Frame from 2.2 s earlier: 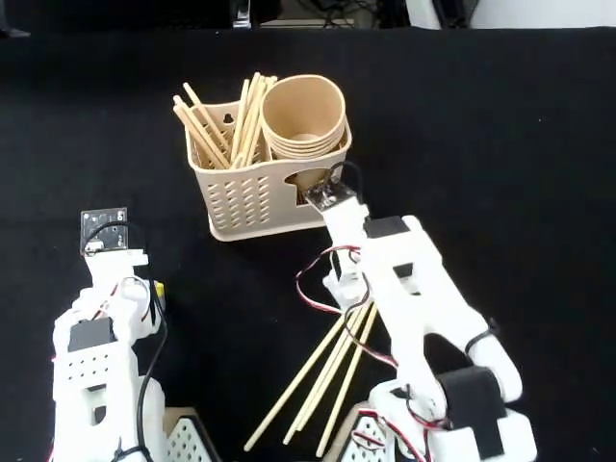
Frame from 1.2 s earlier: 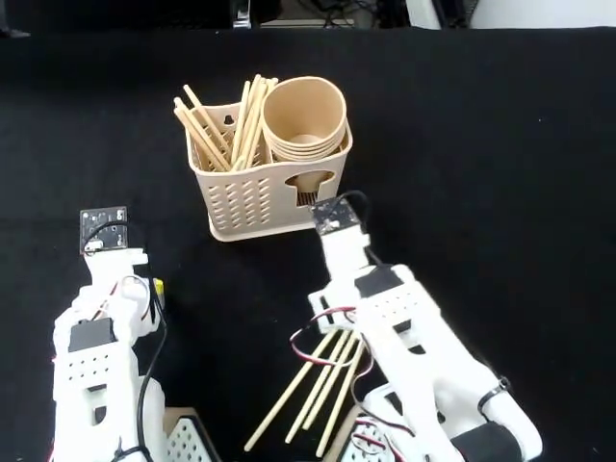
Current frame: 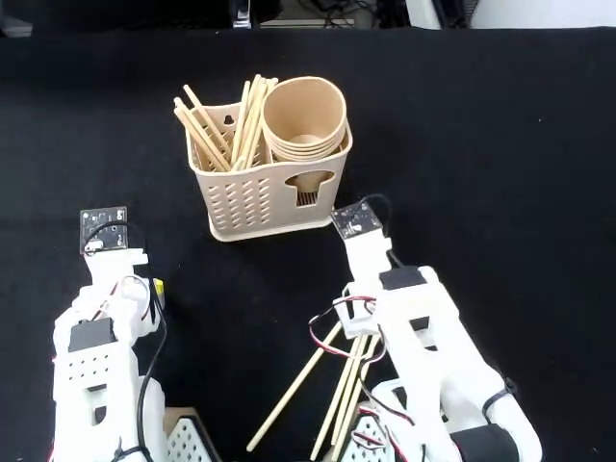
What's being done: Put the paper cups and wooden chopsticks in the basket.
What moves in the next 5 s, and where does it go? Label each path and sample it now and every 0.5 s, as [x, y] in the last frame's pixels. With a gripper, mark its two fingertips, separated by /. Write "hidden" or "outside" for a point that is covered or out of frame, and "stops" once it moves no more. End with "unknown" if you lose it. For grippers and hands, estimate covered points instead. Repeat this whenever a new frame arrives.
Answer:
wooden chopstick: [358, 355] [358, 355] [359, 351] [368, 326] [379, 297] [390, 267] [330, 210] [271, 154] [212, 98] [214, 147] [214, 149]
wooden chopstick: [363, 372] [363, 372] [356, 375] [353, 377] [351, 378] stops
right gripper: [364, 318]/[381, 311] [365, 318]/[380, 312] [365, 308]/[375, 305] [370, 284]/[379, 281] [377, 257]/[386, 254] [383, 229]/[392, 227] [323, 178]/[333, 174] [262, 126]/[275, 121] [202, 75]/[217, 68] [211, 110]/[252, 85] [286, 207]/[324, 189]

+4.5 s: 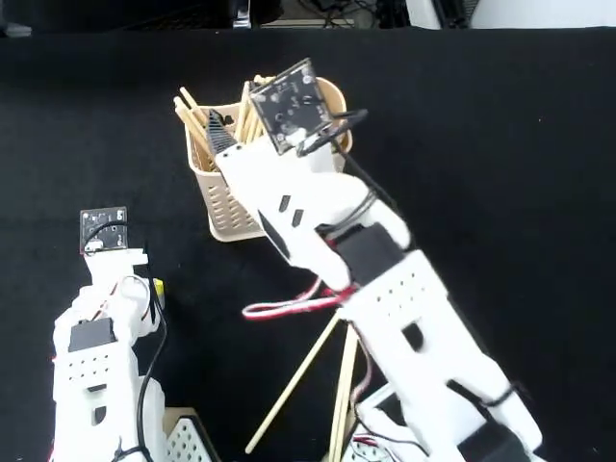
right gripper: [211, 110]/[252, 85] [286, 207]/[324, 189] [326, 271]/[362, 258] [332, 303]/[365, 291] [329, 316]/[358, 304] [330, 318]/[355, 306] [327, 320]/[348, 309] [321, 323]/[339, 314] [316, 319]/[331, 311] [311, 314]/[324, 308] [306, 309]/[317, 305]

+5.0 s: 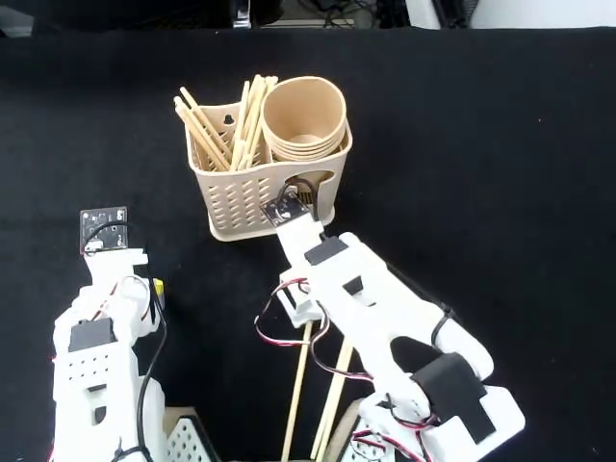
wooden chopstick: [300, 372] [312, 337] [323, 302] [335, 267] [266, 144] [217, 107] [212, 154] stops
right gripper: [306, 309]/[317, 305] [309, 275]/[321, 271] [312, 240]/[324, 236] [316, 206]/[328, 202] [263, 99]/[280, 92] [213, 62]/[234, 51] [227, 89]/[277, 65] [321, 218]/[362, 202] [337, 277]/[373, 270] [342, 294]/[373, 288] [346, 300]/[371, 295]

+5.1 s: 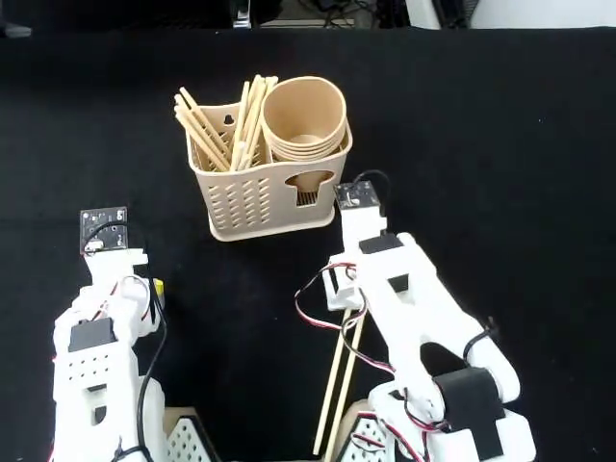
wooden chopstick: [335, 363] [337, 350] [353, 310] [373, 268] [387, 207] [348, 125] [241, 64] [224, 103] [220, 149] stops
wooden chopstick: [347, 376] [341, 364] [358, 325] [378, 281] [391, 217] [352, 132] [244, 72] [230, 111] [232, 160] stops
right gripper: [346, 299]/[370, 295] [339, 282]/[350, 280] [352, 252]/[364, 250] [373, 215]/[387, 212] [393, 159]/[415, 154] [361, 80]/[391, 75] [245, 0]/[268, 0] [207, 55]/[232, 44] [218, 88]/[252, 65] [322, 176]/[340, 166] [379, 241]/[388, 238]

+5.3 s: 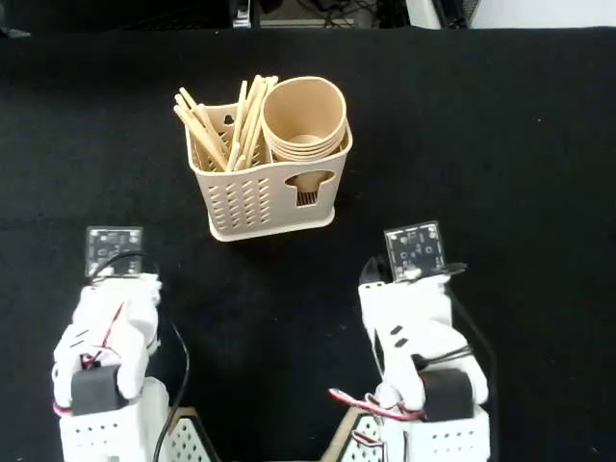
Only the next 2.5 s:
left gripper: [129, 287]/[140, 288] [148, 302]/[158, 303] [152, 308]/[162, 308] [146, 307]/[156, 307] [129, 306]/[139, 305] [137, 306]/[146, 305]
right gripper: [372, 258]/[380, 256] [371, 294]/[379, 292] [371, 308]/[379, 306] stops

